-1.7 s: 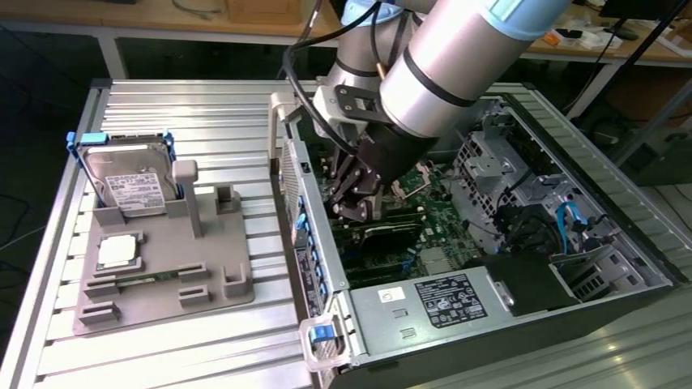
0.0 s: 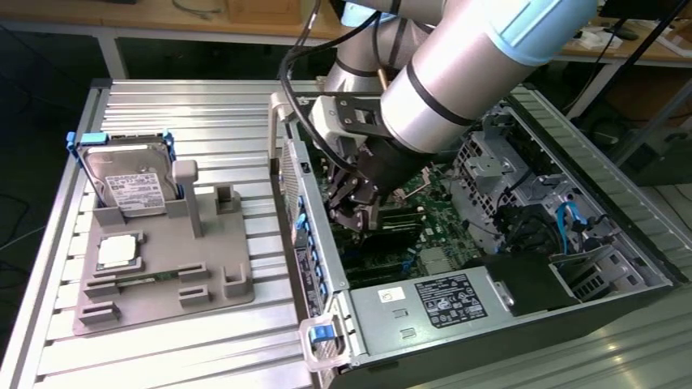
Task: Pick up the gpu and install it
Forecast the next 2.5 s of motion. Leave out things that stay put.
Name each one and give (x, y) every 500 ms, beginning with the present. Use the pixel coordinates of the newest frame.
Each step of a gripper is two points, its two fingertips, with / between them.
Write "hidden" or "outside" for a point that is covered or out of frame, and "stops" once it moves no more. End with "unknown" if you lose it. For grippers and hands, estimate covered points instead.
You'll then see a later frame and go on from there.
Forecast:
gripper: (325, 216)/(325, 216) (326, 216)/(327, 217) (328, 216)/(329, 217) (331, 215)/(331, 216) (343, 217)/(343, 217) (345, 215)/(345, 215)

